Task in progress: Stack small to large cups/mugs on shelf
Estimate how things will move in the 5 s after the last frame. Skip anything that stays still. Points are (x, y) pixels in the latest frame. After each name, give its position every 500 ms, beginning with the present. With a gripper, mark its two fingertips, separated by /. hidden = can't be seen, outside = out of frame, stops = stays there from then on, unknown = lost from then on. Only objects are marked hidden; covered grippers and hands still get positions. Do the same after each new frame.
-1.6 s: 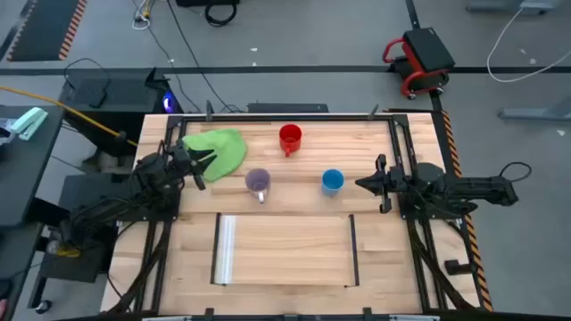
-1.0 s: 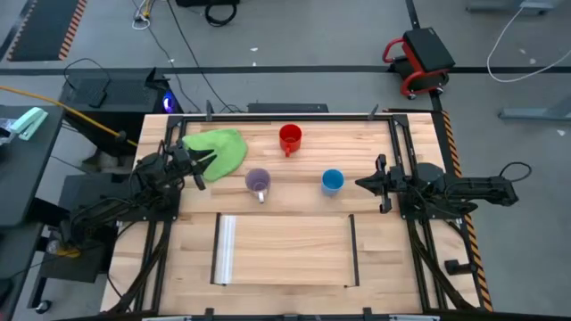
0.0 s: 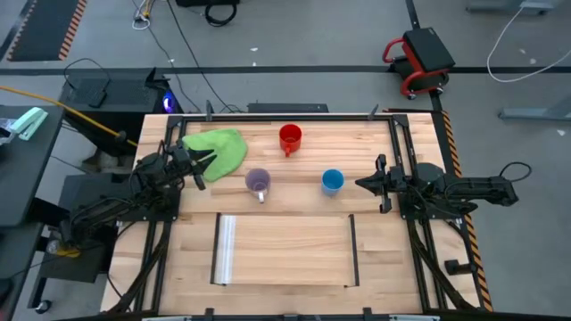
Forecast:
robot's left gripper: (214, 150)/(217, 155) (214, 151)/(216, 154) (211, 144)/(211, 145) (207, 140)/(206, 140) (204, 138)/(202, 138) (192, 120)/(192, 123) (230, 109)/(233, 110) (255, 101)/(258, 102) (270, 109)/(273, 112) (277, 123)/(281, 126) (280, 123)/(283, 126)
robot's right gripper: (355, 181)/(355, 180) (359, 175)/(359, 174) (400, 153)/(400, 152) (416, 141)/(415, 141) (408, 135)/(407, 134) (399, 133)/(398, 132) (395, 136)/(394, 135) (384, 140)/(384, 140) (366, 147)/(366, 147) (356, 153)/(356, 153) (351, 157)/(351, 157)

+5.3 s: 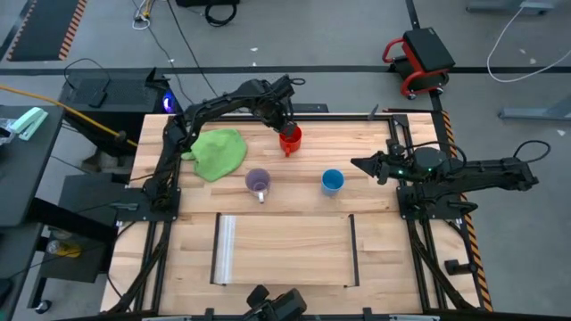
red mug: (290, 139) (290, 139) (290, 139) (290, 140) (290, 142) (287, 151) (291, 150) (290, 160) (289, 183) (287, 209) (276, 241)
robot's left gripper: (279, 129)/(283, 132) (279, 129)/(283, 131) (279, 130)/(282, 132) (279, 133)/(283, 136) (282, 134)/(282, 134) (280, 142)/(280, 142) (284, 139)/(284, 139) (279, 149)/(279, 149) (278, 179)/(278, 179) (273, 198)/(273, 198) (261, 234)/(261, 234)
robot's right gripper: (350, 160)/(350, 159) (350, 160)/(350, 159) (349, 161)/(349, 160) (349, 161)/(349, 160) (349, 161)/(349, 160) (349, 161)/(349, 160) (349, 160)/(349, 160) (356, 166)/(356, 166) (365, 173)/(365, 173) (363, 183)/(363, 182) (363, 184)/(363, 184)

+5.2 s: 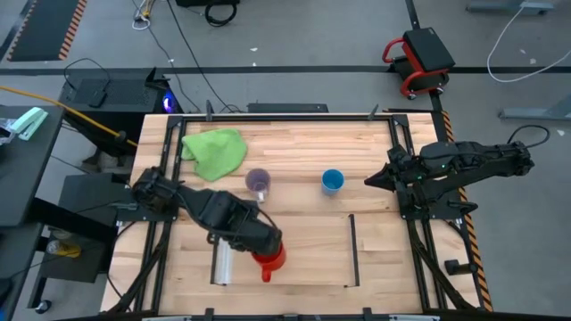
robot's left gripper: (254, 246)/(254, 246) (252, 244)/(252, 244) (251, 242)/(251, 242) (249, 242)/(249, 242) (246, 242)/(250, 243) (251, 239)/(255, 240) (259, 230)/(262, 231) (266, 198)/(267, 199) (265, 187)/(267, 188) stops
robot's right gripper: (363, 183)/(363, 183) (359, 185)/(359, 185) (355, 193)/(355, 193) (343, 203)/(343, 202) (323, 228)/(322, 226) (318, 234)/(318, 232) (311, 237)/(310, 236) (295, 249)/(295, 248) (286, 243)/(286, 243) (279, 244)/(279, 244) (283, 236)/(283, 236)

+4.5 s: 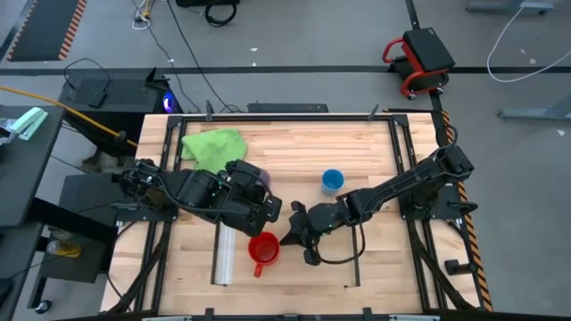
red mug: (263, 251) (261, 251) (259, 251) (258, 251) (255, 251) (253, 250) stops
robot's left gripper: (265, 187)/(267, 187) (266, 186)/(267, 186) (265, 184)/(266, 184) (265, 184)/(266, 184) (265, 183)/(266, 183) (265, 181)/(266, 181) (266, 179)/(266, 180) (266, 179)/(266, 180) (266, 171)/(267, 171) (265, 150)/(265, 150) (249, 143)/(250, 143)
robot's right gripper: (280, 244)/(280, 244) (282, 235)/(282, 235) (281, 250)/(281, 250) (277, 253)/(277, 253) (276, 258)/(276, 258) (270, 249)/(270, 249) (272, 253)/(272, 253) (275, 251)/(274, 251) (294, 229)/(293, 228) (324, 182)/(324, 179) (332, 169)/(333, 166)

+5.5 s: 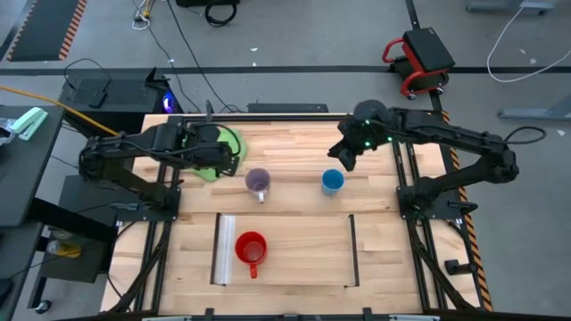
blue cup: (332, 182) (332, 182) (332, 182) (332, 182) (332, 182) (332, 182) (332, 183) (332, 183) (333, 184) (331, 163) (332, 159)
robot's left gripper: (219, 154)/(220, 155) (202, 157)/(204, 158) (199, 160)/(203, 161) (203, 157)/(207, 159) stops
robot's right gripper: (327, 155)/(329, 151) (340, 156)/(344, 153) (338, 166)/(342, 162) (337, 174)/(341, 169) (336, 175)/(340, 171) (336, 176)/(339, 173) (337, 176)/(339, 174) (337, 177)/(339, 174) (338, 175)/(338, 174) (341, 150)/(341, 150) (339, 145)/(339, 145)

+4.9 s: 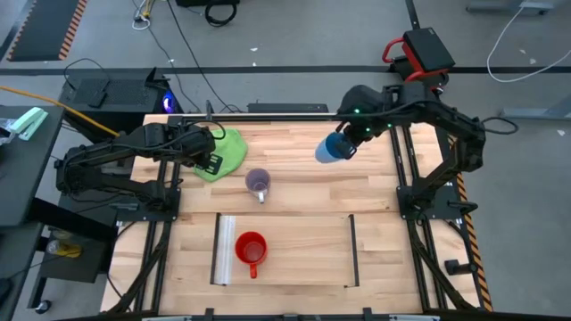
blue cup: (332, 149) (333, 198) (334, 234) (319, 241) (309, 241) (306, 242) stops
robot's right gripper: (341, 140)/(342, 139) (344, 187)/(344, 187) (348, 225)/(348, 225) (323, 227)/(324, 227) (311, 225)/(311, 225) (309, 229)/(309, 229) (309, 232)/(309, 232) (308, 232)/(308, 232) (308, 233)/(308, 230) stops

